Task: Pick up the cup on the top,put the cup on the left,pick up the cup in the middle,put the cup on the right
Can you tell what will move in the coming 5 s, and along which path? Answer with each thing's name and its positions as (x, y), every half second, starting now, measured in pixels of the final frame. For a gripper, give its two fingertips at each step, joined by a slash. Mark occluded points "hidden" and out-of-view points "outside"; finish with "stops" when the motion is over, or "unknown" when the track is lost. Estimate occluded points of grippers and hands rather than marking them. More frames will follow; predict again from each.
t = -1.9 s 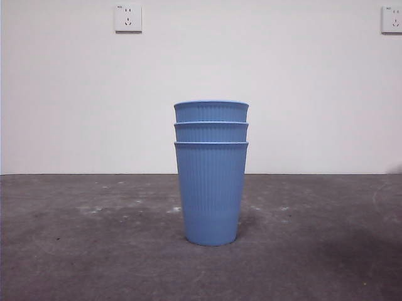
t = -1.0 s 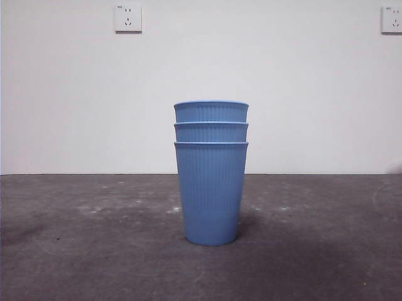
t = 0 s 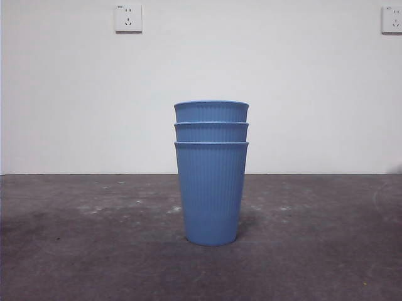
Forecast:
blue ribbed cup: (211, 151) (211, 151) (211, 151) (211, 151) (211, 151) (211, 151) (211, 151) (209, 151) (208, 147) (204, 112) (189, 30)
blue ribbed cup: (211, 172) (211, 172) (211, 172) (211, 172) (211, 172) (211, 172) (211, 172) (209, 171) (210, 169) (213, 170) (220, 174)
blue ribbed cup: (211, 192) (211, 192) (211, 192) (211, 192) (211, 192) (211, 192) (211, 192) (210, 191) (213, 191) (215, 192) (220, 196)
left gripper: outside outside outside (50, 11)/(85, 0) (112, 46)/(154, 8) (156, 119)/(205, 98) (171, 128)/(198, 119) (175, 126)/(184, 122) (172, 117)/(180, 114) (168, 93)/(177, 90) outside
right gripper: outside (390, 14)/(354, 0) (373, 16)/(336, 0) (375, 26)/(337, 0) (380, 34)/(343, 0) (381, 35)/(344, 0) (381, 35)/(344, 0) (381, 35)/(344, 0) (386, 39)/(348, 0) stops

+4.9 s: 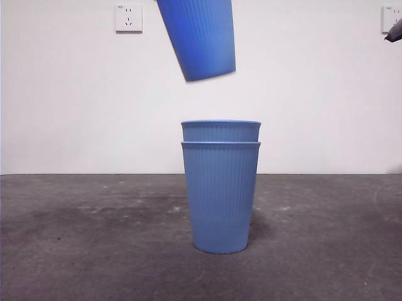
blue ribbed cup: (199, 27) (117, 50) (109, 126) (102, 185) stops
blue ribbed cup: (220, 174) (220, 174) (220, 174) (220, 174) (220, 174) (220, 174) (219, 174) (222, 168) (223, 95) (290, 109) (298, 162)
left gripper: outside (82, 19)/(90, 17) (77, 93)/(86, 92) (72, 150)/(87, 148) (63, 104)/(95, 95) outside outside outside outside outside outside
right gripper: (386, 39)/(349, 0) (386, 39)/(349, 0) (382, 45)/(345, 0) (371, 48)/(334, 0) (317, 70)/(276, 24) (276, 128)/(239, 102) (257, 132)/(242, 125) (257, 124)/(248, 120) (259, 59)/(251, 55) (319, 68)/(312, 65) (323, 124)/(317, 121)

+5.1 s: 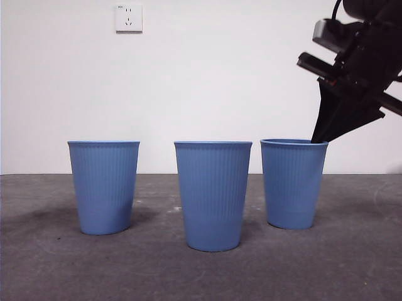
right gripper: (317, 146)/(312, 144) (341, 110)/(304, 95) (386, 38)/(347, 8) (388, 14)/(351, 0) stops

